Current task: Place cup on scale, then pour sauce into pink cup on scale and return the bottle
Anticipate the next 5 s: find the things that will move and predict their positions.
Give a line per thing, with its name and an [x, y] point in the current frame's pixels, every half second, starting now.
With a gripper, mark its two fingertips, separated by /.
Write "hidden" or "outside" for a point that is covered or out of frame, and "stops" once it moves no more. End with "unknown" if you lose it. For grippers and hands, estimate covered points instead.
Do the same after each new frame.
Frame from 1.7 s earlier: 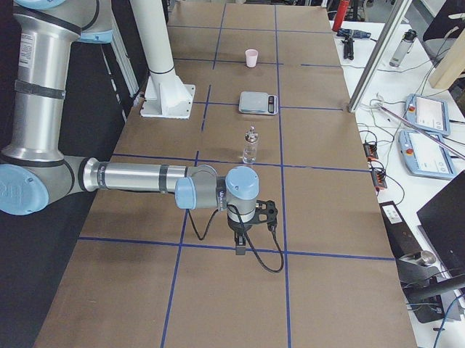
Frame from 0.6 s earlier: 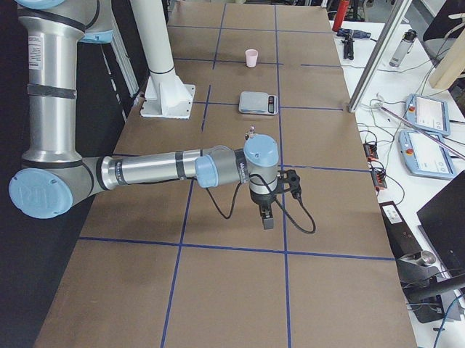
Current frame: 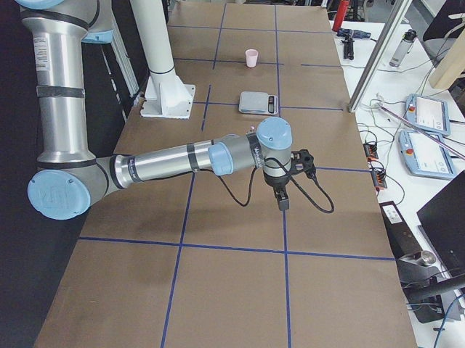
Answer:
pink cup: [251, 58] [251, 58] [251, 58] [251, 58] [251, 58] [251, 58] [251, 58] [252, 58] [253, 56] [255, 55] [258, 69]
robot's left gripper: outside outside outside/[276, 3] [270, 13]/[268, 19] [259, 33]/[258, 36] [253, 43]/[252, 46] [255, 48]/[254, 51] [255, 50]/[254, 52] [254, 50]/[254, 50] [257, 47]/[257, 47] [265, 57]/[265, 57]
robot's right gripper: [275, 183]/[282, 206] [275, 173]/[283, 196] [273, 174]/[281, 197] [271, 177]/[278, 200] [269, 179]/[276, 202] stops

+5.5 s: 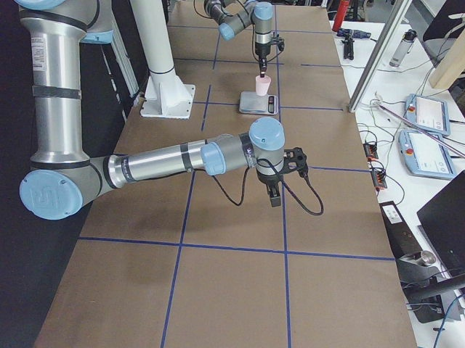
robot's left gripper: [264, 76]/[264, 77] [262, 82]/[262, 82] [260, 83]/[261, 83] [259, 84]/[259, 84] [259, 82]/[259, 85] [263, 65]/[261, 73] [281, 27]/[275, 36] outside outside outside outside
robot's right gripper: [269, 179]/[274, 202] [269, 179]/[274, 202] [269, 179]/[274, 202] [269, 179]/[274, 202] [269, 179]/[275, 202] [270, 171]/[277, 194] [269, 142]/[273, 164] [260, 113]/[260, 134] [238, 108]/[237, 126] [230, 117]/[229, 133] [229, 124]/[228, 141]

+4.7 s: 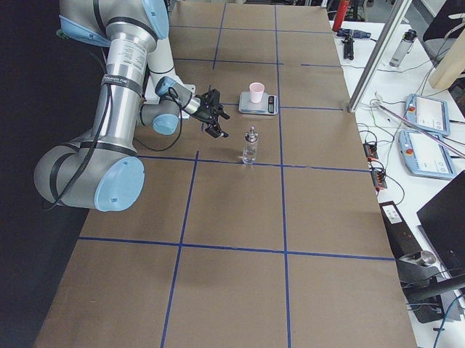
clear glass sauce bottle: [250, 147] [250, 147] [250, 147] [250, 147] [250, 147] [250, 147] [250, 147] [250, 147] [250, 147] [251, 143] [252, 137]
robot's right gripper: [229, 120]/[228, 136] [230, 125]/[229, 142] [233, 132]/[232, 148] [234, 141]/[233, 156] [237, 145]/[237, 159] [243, 147]/[243, 161] [250, 146]/[249, 160] [252, 147]/[252, 161] [253, 148]/[252, 161] [254, 148]/[254, 158] [256, 138]/[256, 148]

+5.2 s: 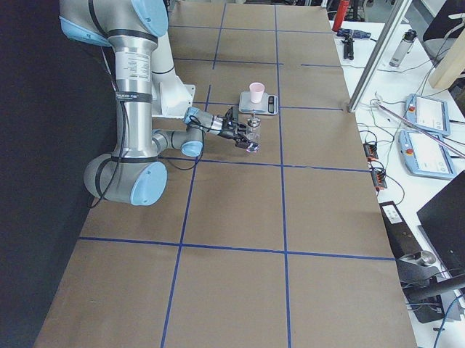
clear glass sauce bottle: [253, 134] [254, 129] [255, 120] [257, 109] [258, 104] [259, 100] [260, 101] [260, 99] [261, 96] [263, 95] [265, 94]
robot's right gripper: [257, 136]/[258, 146] [257, 131]/[259, 139] [259, 128]/[262, 134] [262, 117]/[264, 119] [263, 113]/[265, 112] [264, 111]/[265, 108] [263, 114]/[265, 109] [264, 109]/[266, 103] [266, 107]/[267, 99] [267, 107]/[269, 98] [270, 107]/[272, 97]

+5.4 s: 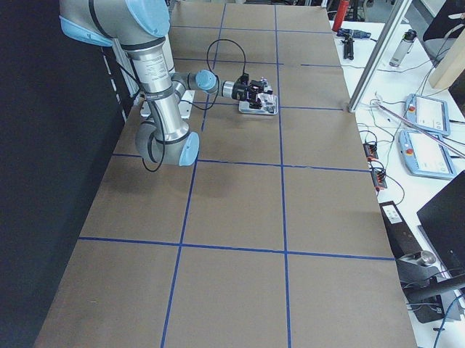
clear glass sauce bottle: [267, 94] [268, 94] [270, 94] [271, 93] [272, 93] [272, 92] [272, 92] [272, 91] [270, 90] [265, 88] [259, 87]
robot's right gripper: [271, 105]/[273, 94] [273, 105]/[274, 94] [275, 103]/[275, 92] [276, 102]/[276, 91] [277, 101]/[277, 90] [277, 101]/[278, 90] [278, 101]/[278, 89] [279, 100]/[279, 89] [277, 100]/[277, 89] [271, 98]/[271, 90] [264, 98]/[266, 96]

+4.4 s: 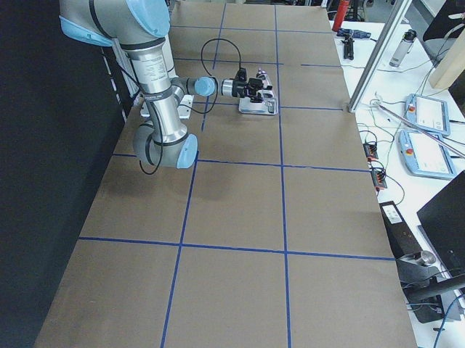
clear glass sauce bottle: [266, 88] [260, 87] [256, 92] [252, 100] [249, 109] [248, 119] [249, 133] [250, 144] stops
robot's right gripper: [272, 98]/[273, 89] [265, 99]/[267, 94] [259, 96]/[261, 97] [254, 99]/[258, 104] [251, 104]/[254, 113] [252, 129]/[254, 139] [255, 140]/[256, 151] [255, 145]/[256, 155] stops

